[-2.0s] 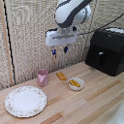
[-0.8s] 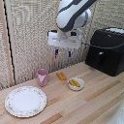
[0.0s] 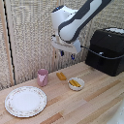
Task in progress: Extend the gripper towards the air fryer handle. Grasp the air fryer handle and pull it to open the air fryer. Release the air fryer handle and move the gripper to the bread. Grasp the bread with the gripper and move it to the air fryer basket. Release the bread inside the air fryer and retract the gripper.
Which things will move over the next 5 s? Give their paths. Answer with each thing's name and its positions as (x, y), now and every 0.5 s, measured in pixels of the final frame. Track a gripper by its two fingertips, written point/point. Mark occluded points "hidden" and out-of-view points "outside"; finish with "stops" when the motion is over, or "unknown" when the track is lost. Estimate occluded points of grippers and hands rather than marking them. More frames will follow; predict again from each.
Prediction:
black air fryer basket: (107, 59) (107, 59) (107, 59) (107, 59) (107, 59) (107, 59) (107, 59) (107, 59) (107, 59) (106, 59) (104, 60)
gripper: (73, 58)/(64, 55) (76, 57)/(68, 53) (84, 58)/(76, 55) (90, 56)/(82, 54) (98, 56)/(89, 54) (101, 57)/(93, 54) (105, 58)/(97, 55) (106, 60)/(98, 57) (104, 60)/(100, 59) (103, 60)/(100, 59) (101, 62)/(97, 61)

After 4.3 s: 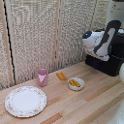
black air fryer basket: (107, 59) (105, 59) (103, 60) (101, 60) (100, 61) (99, 62) (98, 63) (97, 64) stops
gripper: (103, 60)/(100, 59) (102, 61)/(99, 60) (99, 62)/(95, 61) (96, 63)/(92, 62) (93, 64)/(89, 62) (92, 65)/(88, 64) (91, 67)/(87, 65) (90, 70)/(86, 68) (89, 69)/(85, 68) (90, 60)/(81, 58) (85, 57)/(75, 57)

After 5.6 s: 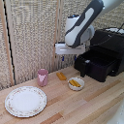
golden bread piece: (61, 76) (61, 76) (61, 76) (61, 76) (62, 76) (63, 76) (62, 76) (61, 71) (61, 60) (66, 48) (69, 42)
gripper: (76, 59)/(65, 60) (68, 64)/(58, 64) (67, 66)/(57, 66) (68, 70)/(58, 71) (71, 75)/(61, 77) (70, 75)/(61, 78) (68, 76)/(62, 77) (65, 72)/(59, 74) (65, 60)/(59, 61) (70, 47)/(63, 49) (73, 41)/(67, 43)

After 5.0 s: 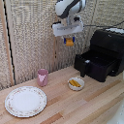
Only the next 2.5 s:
golden bread piece: (69, 42) (76, 42) (86, 44) (95, 50) (93, 55) (91, 60)
gripper: (73, 41)/(67, 43) (80, 41)/(73, 42) (91, 43)/(84, 44) (100, 49)/(93, 49) (98, 56)/(92, 56) (97, 59)/(91, 59)

